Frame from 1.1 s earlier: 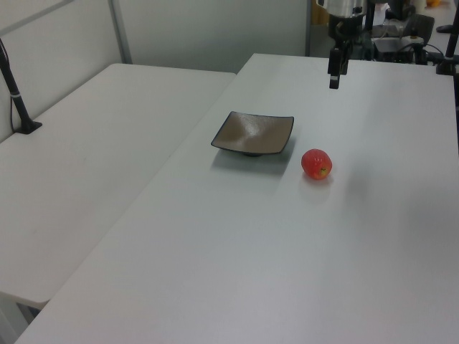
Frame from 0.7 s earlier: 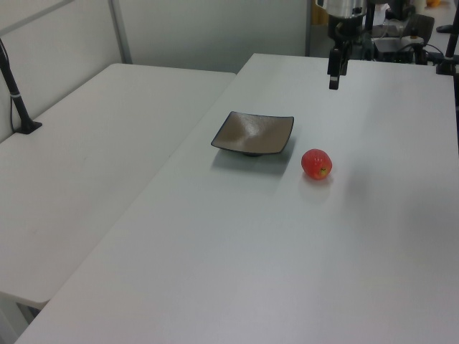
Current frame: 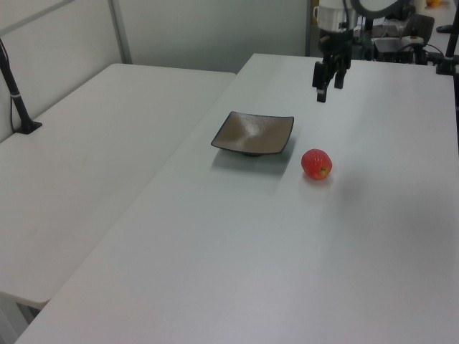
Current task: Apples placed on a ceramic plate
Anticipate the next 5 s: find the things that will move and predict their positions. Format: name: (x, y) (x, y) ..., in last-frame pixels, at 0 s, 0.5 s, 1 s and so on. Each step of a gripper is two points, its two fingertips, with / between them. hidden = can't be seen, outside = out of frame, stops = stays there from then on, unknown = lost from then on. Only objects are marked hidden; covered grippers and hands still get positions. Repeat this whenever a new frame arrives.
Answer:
red apple: (316, 164) (316, 164) (316, 164) (316, 164) (315, 164) (307, 155) (294, 138) (280, 120) (251, 118) (247, 128) (260, 133)
gripper: (338, 90)/(321, 102) (334, 114)/(311, 127) (337, 135)/(310, 147) (329, 148)/(302, 160) (324, 156)/(305, 165) (320, 154)/(302, 162) (304, 124)/(285, 129) (290, 113)/(271, 116) (292, 117)/(265, 122) stops

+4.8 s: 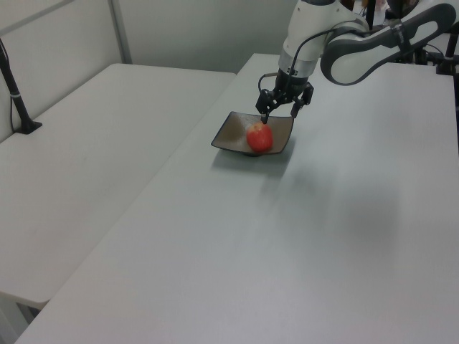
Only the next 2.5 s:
red apple: (260, 138) (260, 126) (262, 136) (261, 131) stops
gripper: (292, 116)/(264, 121) (296, 112)/(270, 121) (315, 106)/(298, 124) (324, 93)/(314, 110) (329, 78)/(318, 91) (334, 72)/(323, 84)

